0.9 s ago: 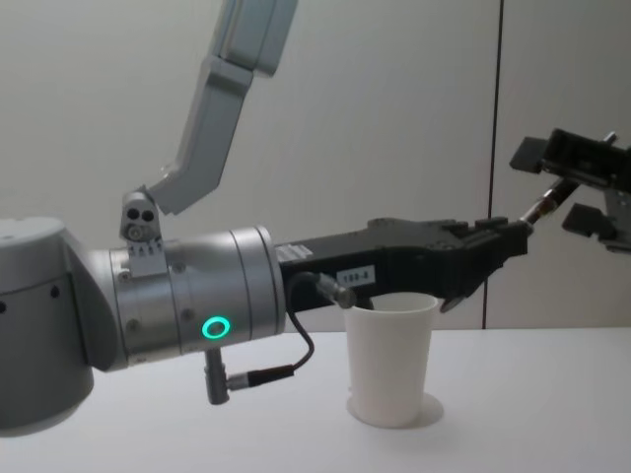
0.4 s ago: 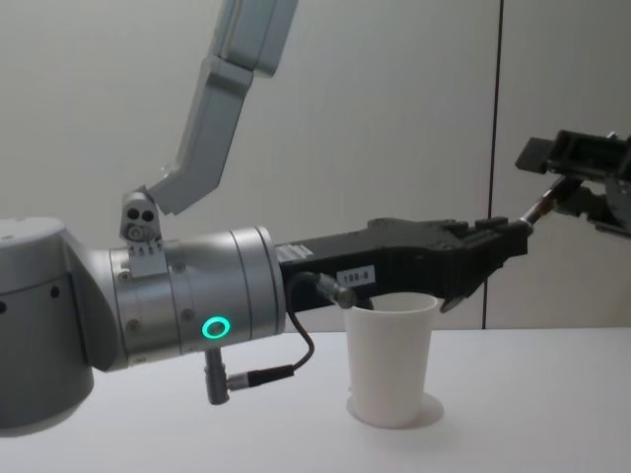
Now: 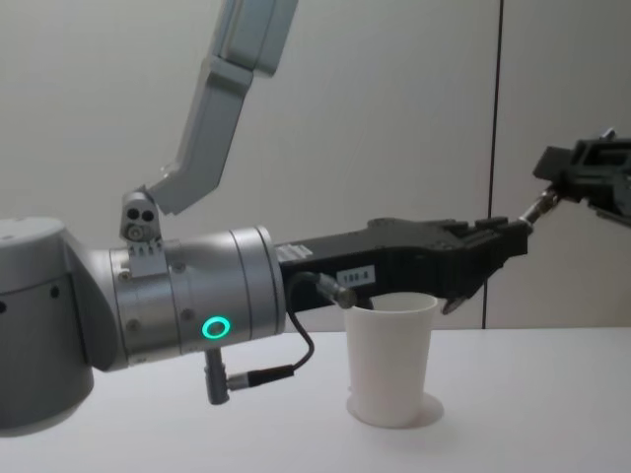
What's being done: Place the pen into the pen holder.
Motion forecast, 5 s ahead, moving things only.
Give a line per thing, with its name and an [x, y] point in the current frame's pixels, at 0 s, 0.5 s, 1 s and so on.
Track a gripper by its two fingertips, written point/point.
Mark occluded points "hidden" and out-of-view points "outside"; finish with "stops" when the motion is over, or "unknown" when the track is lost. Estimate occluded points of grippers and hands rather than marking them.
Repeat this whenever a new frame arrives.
black and silver pen: [527, 223] [537, 220] [553, 230] [567, 234] [586, 212] [585, 181] [558, 160] [524, 156] [487, 161] [456, 176] [432, 195]
left gripper: [522, 239]/[504, 229] [521, 238]/[504, 229] [536, 243]/[495, 227] [554, 248]/[480, 224] [560, 250]/[474, 224] stops
right gripper: [545, 164]/[564, 185] [557, 165]/[572, 183] [566, 169]/[580, 187] [575, 173]/[588, 190] [591, 156]/[604, 170] [583, 127]/[596, 136] [554, 112]/[564, 120] [520, 111]/[529, 117] [482, 119]/[490, 125] [451, 135]/[458, 141] [426, 156]/[433, 160]

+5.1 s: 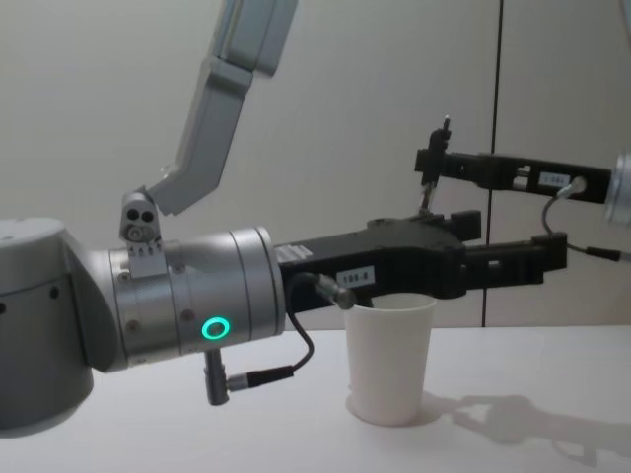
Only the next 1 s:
black and silver pen: [428, 199] [414, 294] [408, 318]
right gripper: [421, 161]/[428, 165] [399, 172]/[413, 170] [391, 176]/[415, 171]

